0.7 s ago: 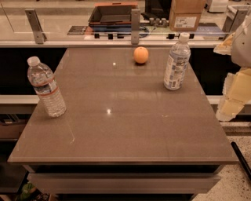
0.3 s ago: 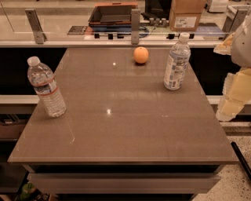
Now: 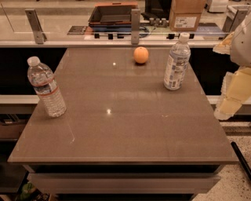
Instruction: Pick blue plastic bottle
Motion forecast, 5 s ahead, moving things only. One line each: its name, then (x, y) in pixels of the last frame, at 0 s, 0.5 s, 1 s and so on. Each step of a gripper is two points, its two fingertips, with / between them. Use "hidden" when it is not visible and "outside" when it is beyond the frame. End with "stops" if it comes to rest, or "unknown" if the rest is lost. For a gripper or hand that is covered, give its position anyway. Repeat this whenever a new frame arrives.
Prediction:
blue-labelled plastic bottle: (177, 64) (177, 64) (177, 64) (177, 64) (177, 64) (177, 64) (177, 64) (177, 64) (174, 64) (171, 65) (169, 65)
robot gripper: (219, 117)/(214, 49) (214, 106)/(220, 43) (208, 96)/(227, 39) (200, 89)/(229, 38) (186, 83)/(217, 40) (173, 79)/(203, 41) (163, 76)/(190, 44) (162, 80)/(187, 51) (163, 78)/(181, 58) (163, 73)/(173, 61) (161, 73)/(171, 61)

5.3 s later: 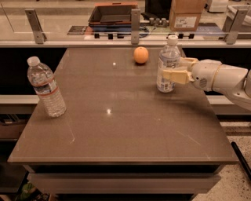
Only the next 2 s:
blue-labelled plastic bottle: (168, 66) (169, 63) (171, 56) (175, 46) (178, 36)
robot gripper: (160, 73)/(170, 61) (160, 71)/(170, 58) (162, 63)/(172, 51) (167, 54)/(177, 41) (169, 46)/(180, 31)

